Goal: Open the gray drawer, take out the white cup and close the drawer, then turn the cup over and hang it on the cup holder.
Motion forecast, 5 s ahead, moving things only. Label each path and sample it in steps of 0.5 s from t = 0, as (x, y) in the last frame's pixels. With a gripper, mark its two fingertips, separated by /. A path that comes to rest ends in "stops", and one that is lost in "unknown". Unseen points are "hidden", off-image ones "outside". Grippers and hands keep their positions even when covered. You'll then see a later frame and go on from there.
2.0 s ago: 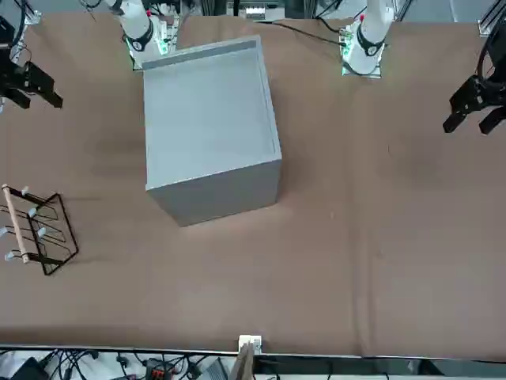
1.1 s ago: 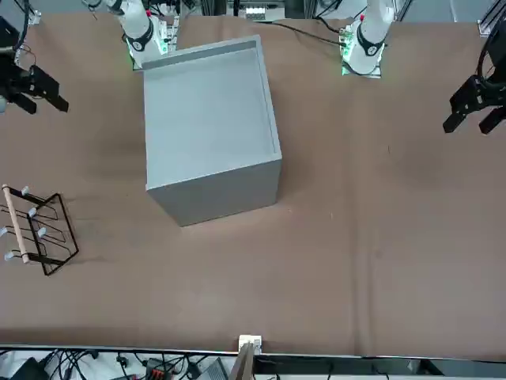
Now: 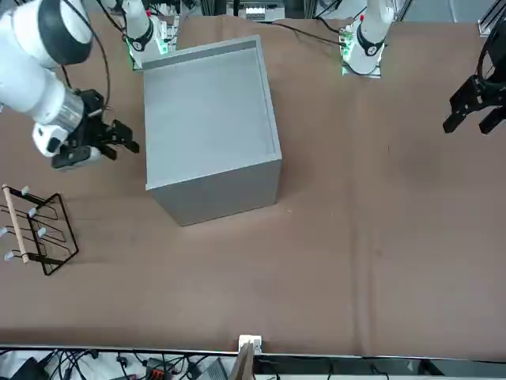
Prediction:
gray drawer with wooden interior: hidden hidden hidden hidden hidden hidden hidden (157, 145) (143, 148) (129, 151) (121, 153)
white cup with black handle: hidden hidden hidden hidden hidden hidden hidden hidden (150, 147) (134, 151) (126, 153)
left gripper: (138, 150)/(115, 157) (149, 147)/(128, 156) (150, 147)/(130, 157) (152, 147)/(132, 158) (152, 148)/(133, 159) (147, 150)/(128, 161) (138, 151)/(119, 163) (127, 153)/(108, 165) (111, 152)/(92, 165) (93, 151)/(73, 165) (77, 151)/(56, 163)

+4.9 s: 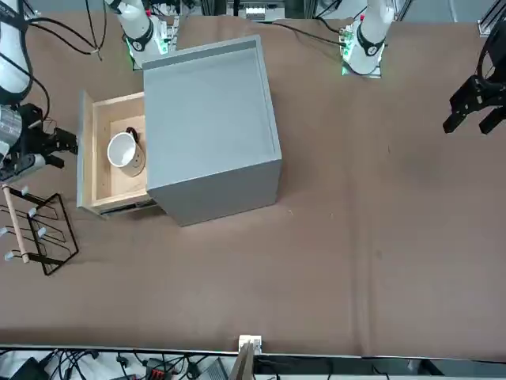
white cup with black handle: (126, 153) (126, 153) (126, 153) (126, 153) (126, 153) (126, 153) (121, 150) (99, 138) (48, 118) (22, 129) (27, 150)
left gripper: (83, 152)/(63, 165) (58, 149)/(33, 158) (86, 151)/(70, 159) (113, 154)/(106, 161) (141, 157)/(142, 163) (141, 159)/(142, 164) (135, 154)/(136, 158) (115, 139)/(116, 142) (69, 116)/(69, 120) (42, 124)/(42, 128) (43, 140)/(43, 144)

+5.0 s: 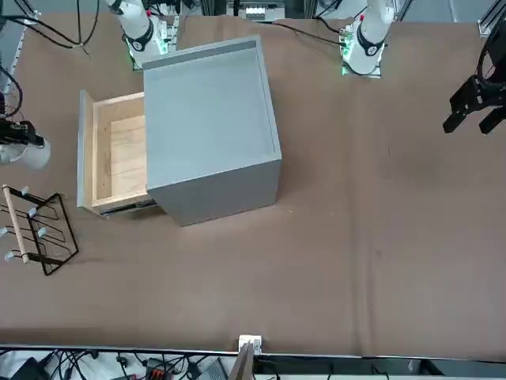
gray drawer with wooden interior: (121, 153) (121, 153) (121, 153) (121, 153) (123, 152) (123, 152) (123, 152) (123, 152) (130, 151) (144, 148) (157, 145)
white cup with black handle: (27, 150) (45, 158) (56, 164) (65, 169) (70, 170) stops
left gripper: (43, 140)/(43, 144) (59, 147)/(58, 151) (68, 152)/(67, 156) (75, 155)/(74, 159) (81, 157)/(79, 161) (83, 158)/(80, 163) (81, 160)/(78, 164) (80, 161)/(76, 166) (87, 162)/(83, 167) (104, 164)/(100, 168) (120, 165)/(117, 169)

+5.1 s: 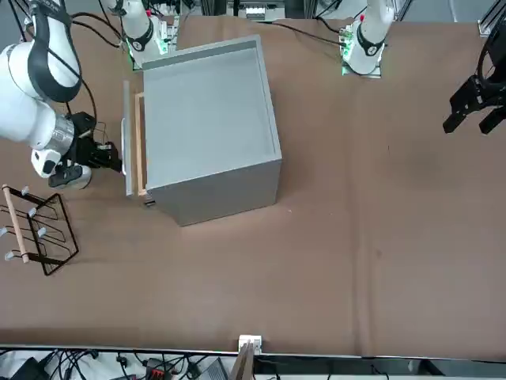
gray drawer with wooden interior: (161, 144) (174, 141) hidden hidden hidden hidden hidden hidden hidden hidden hidden
left gripper: (124, 165)/(121, 169) (141, 164)/(138, 168) (150, 161)/(147, 165) (150, 161)/(147, 165) (98, 151)/(93, 156) (56, 143)/(46, 151) (40, 133)/(25, 145) (41, 122)/(21, 139) (45, 120)/(26, 137) (53, 124)/(35, 142) (64, 133)/(46, 150)

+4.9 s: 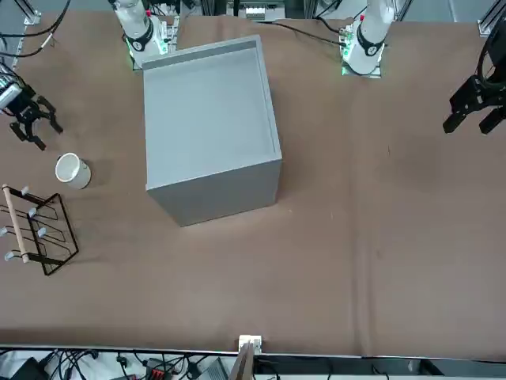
white cup with black handle: (73, 171) (73, 171) (73, 171) (73, 171) (73, 172) (70, 176) (62, 168) (45, 140) (23, 135) (11, 139) (13, 137)
left gripper: (62, 131)/(43, 148) (70, 139)/(52, 156) (74, 148)/(56, 165) (77, 154)/(59, 169) (74, 156)/(60, 167) (65, 160)/(58, 165) (54, 151)/(49, 155) (35, 123)/(30, 128) (14, 116)/(8, 121) (2, 118)/(0, 123) (3, 118)/(1, 124)

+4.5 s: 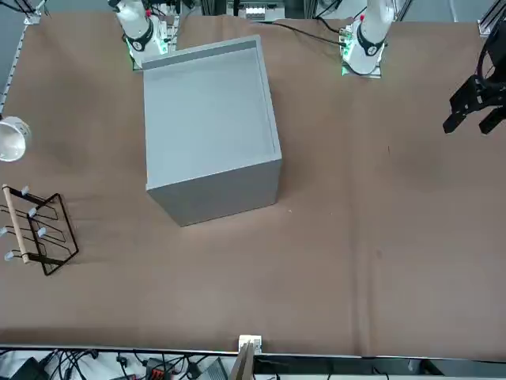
white cup with black handle: (11, 139) (13, 137) (15, 136) (17, 135) hidden hidden (3, 154) (1, 160) (4, 161) (9, 173) (13, 186)
left gripper: (2, 118)/(0, 123) (3, 118)/(1, 124) (5, 119)/(2, 125) (7, 120)/(2, 126) (7, 128)/(3, 134) (4, 135)/(2, 142) (1, 139)/(0, 147) (0, 142)/(0, 149) (0, 148)/(0, 153) (4, 163)/(4, 167) (8, 177)/(8, 180)

